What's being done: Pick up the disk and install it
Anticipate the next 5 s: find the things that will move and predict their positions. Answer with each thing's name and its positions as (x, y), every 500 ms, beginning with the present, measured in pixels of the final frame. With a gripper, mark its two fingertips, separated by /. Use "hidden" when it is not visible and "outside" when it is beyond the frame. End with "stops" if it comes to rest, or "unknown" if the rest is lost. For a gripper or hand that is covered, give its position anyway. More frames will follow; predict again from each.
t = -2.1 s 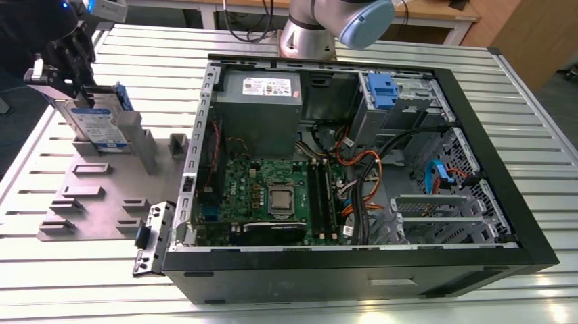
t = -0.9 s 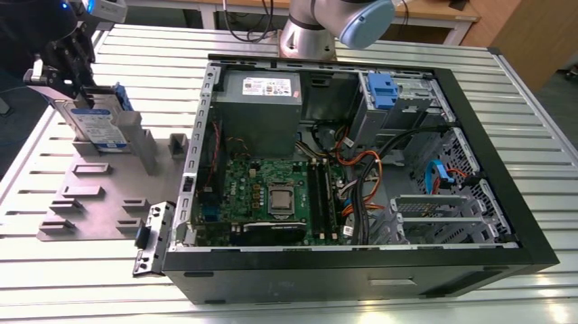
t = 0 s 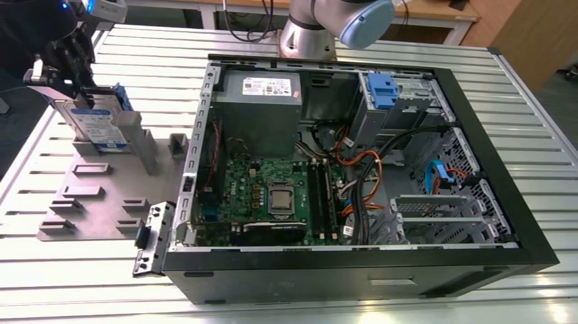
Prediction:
hard disk in blue caddy: (98, 119) (98, 118) (97, 116) (96, 115) (95, 114) (95, 113) (95, 113) (93, 111) stops
gripper: (97, 102)/(92, 114) (97, 102)/(92, 113) (96, 100)/(90, 111) (94, 97)/(89, 108) (94, 97)/(88, 108) (94, 97)/(88, 108) (93, 96)/(88, 107) (93, 95)/(87, 106) stops

